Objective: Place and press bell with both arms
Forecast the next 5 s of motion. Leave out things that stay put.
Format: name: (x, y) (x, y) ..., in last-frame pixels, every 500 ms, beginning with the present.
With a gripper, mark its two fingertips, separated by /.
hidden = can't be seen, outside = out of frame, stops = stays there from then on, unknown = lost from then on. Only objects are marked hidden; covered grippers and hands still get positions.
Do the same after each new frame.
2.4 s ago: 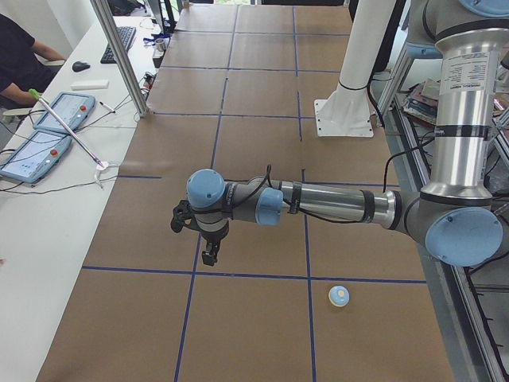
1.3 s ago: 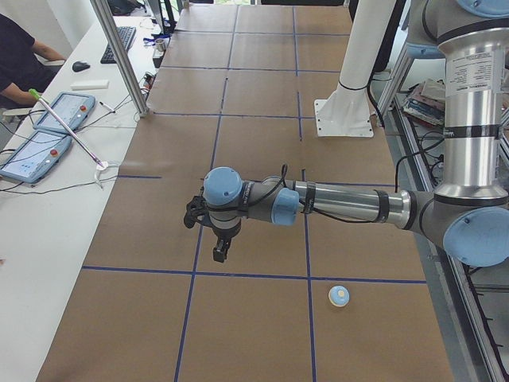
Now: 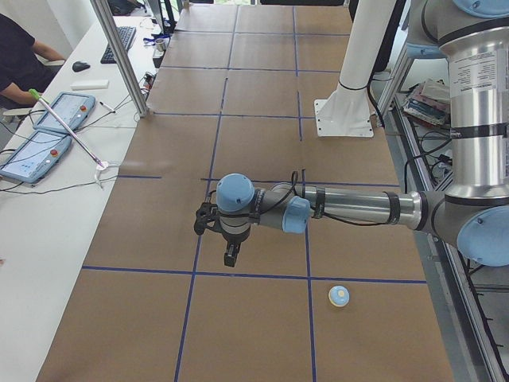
small blue bell: (339, 296) (339, 296) (339, 296) (339, 296) (339, 296) (339, 296) (339, 296) (336, 290) (329, 277) hidden hidden
robot's left gripper: (233, 261)/(240, 234) (253, 266)/(260, 240) (289, 284)/(294, 260) (310, 298)/(315, 273) (327, 301)/(331, 276) (335, 305)/(339, 280) (338, 307)/(341, 282) (338, 307)/(341, 284) (332, 293)/(335, 276) (300, 234)/(304, 218) (263, 175)/(265, 161)

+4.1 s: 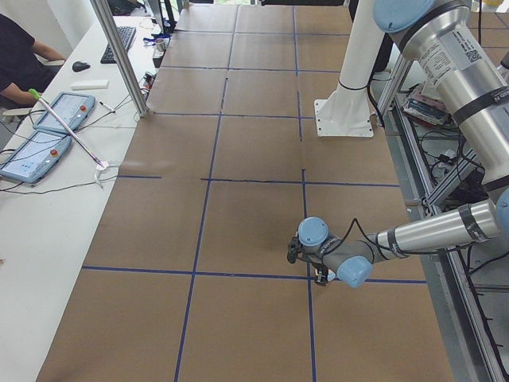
small blue bell: (327, 273) hidden hidden hidden (239, 111) (238, 113) (238, 114) (238, 114) (238, 114) hidden hidden
robot's left gripper: (325, 280)/(328, 264) (290, 217)/(293, 202) (255, 159)/(257, 146) (241, 125)/(241, 115) (239, 117)/(240, 108) (242, 117)/(242, 109) (239, 117)/(239, 108) (232, 111)/(232, 99) (220, 114)/(220, 98) (217, 137)/(218, 119) (224, 157)/(225, 138)
robot's right gripper: (264, 8)/(261, 4) (263, 8)/(261, 4) (263, 9)/(261, 4) (263, 10)/(261, 5) (263, 10)/(261, 6) (264, 11)/(261, 6) (263, 11)/(261, 7) (258, 18)/(255, 13) (242, 39)/(242, 36) (237, 77)/(241, 72) (236, 103)/(239, 101)

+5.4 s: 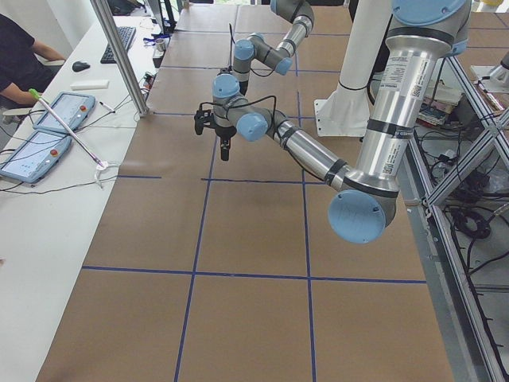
robot's left gripper: (225, 160)/(227, 141) (226, 160)/(227, 141) (226, 160)/(227, 141) (226, 159)/(227, 140) (226, 159)/(227, 140) (226, 159)/(227, 140) (226, 159)/(227, 140) (226, 159)/(227, 140) (226, 159)/(227, 140) (226, 159)/(227, 140) (225, 170)/(230, 151)
robot's right gripper: (236, 111)/(236, 111) (237, 111)/(237, 111) (239, 109)/(239, 109) (240, 108)/(240, 108) (239, 108)/(239, 108) (239, 108)/(239, 108) (239, 109)/(239, 109) (239, 109)/(239, 109) (237, 105)/(237, 105) (234, 80)/(234, 80) (235, 42)/(235, 42)

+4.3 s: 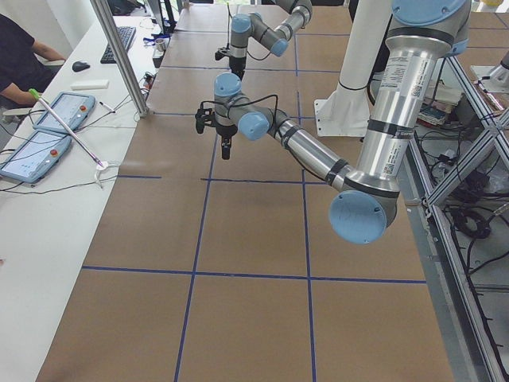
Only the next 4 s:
robot's left gripper: (226, 159)/(227, 140) (226, 163)/(228, 144) (222, 187)/(230, 167) (216, 220)/(229, 199) (230, 248)/(241, 222) (240, 262)/(247, 234) (246, 273)/(252, 245) stops
robot's right gripper: (235, 93)/(235, 93) (234, 59)/(234, 59) (238, 26)/(239, 24) (248, 9)/(248, 3) (258, 7)/(256, 1) (261, 10)/(259, 4) (261, 11)/(260, 5) (260, 11)/(259, 5) (255, 9)/(254, 3)

